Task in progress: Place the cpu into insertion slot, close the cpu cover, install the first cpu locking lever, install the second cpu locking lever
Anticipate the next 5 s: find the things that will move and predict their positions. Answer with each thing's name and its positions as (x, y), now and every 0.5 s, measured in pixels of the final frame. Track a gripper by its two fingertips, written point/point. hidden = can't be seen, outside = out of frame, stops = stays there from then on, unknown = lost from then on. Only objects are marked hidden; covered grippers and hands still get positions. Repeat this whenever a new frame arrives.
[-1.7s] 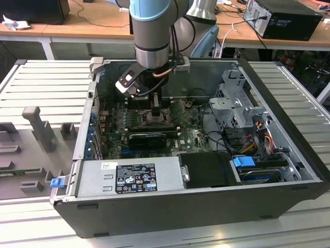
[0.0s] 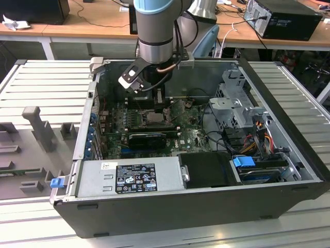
gripper: (159, 113)/(159, 113) (159, 111)/(159, 111) (162, 111)/(162, 111) (162, 108)/(162, 108) (166, 107)/(166, 107) (168, 104)/(168, 104) (172, 103)/(172, 103) (177, 103)/(177, 103) (185, 103)/(185, 103) (192, 105)/(192, 104) (190, 107)/(190, 106)

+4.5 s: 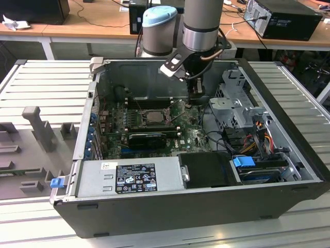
gripper: (192, 105)/(192, 104) (190, 107)/(190, 106) (187, 107)/(187, 107) (186, 107)/(186, 107) (185, 107)/(185, 107) stops

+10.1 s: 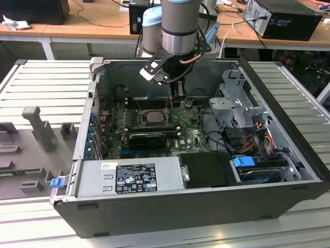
metal CPU cover: (169, 107) (168, 107) (164, 110) (158, 115) (155, 117) stops
gripper: (176, 107)/(176, 107) (175, 107)/(174, 107) (173, 107)/(173, 107) (173, 107)/(173, 107) (172, 107)/(172, 107) (171, 107)/(171, 107) (171, 107)/(171, 107) (170, 107)/(170, 107) (168, 107)/(168, 107) (163, 108)/(163, 108) (157, 108)/(157, 108)

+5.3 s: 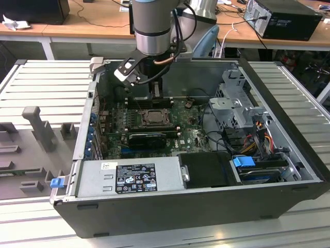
gripper: (156, 108)/(156, 108) (156, 108)/(156, 108) (156, 104)/(156, 104) (156, 101)/(156, 100) (156, 95)/(156, 95) (156, 95)/(156, 95) stops

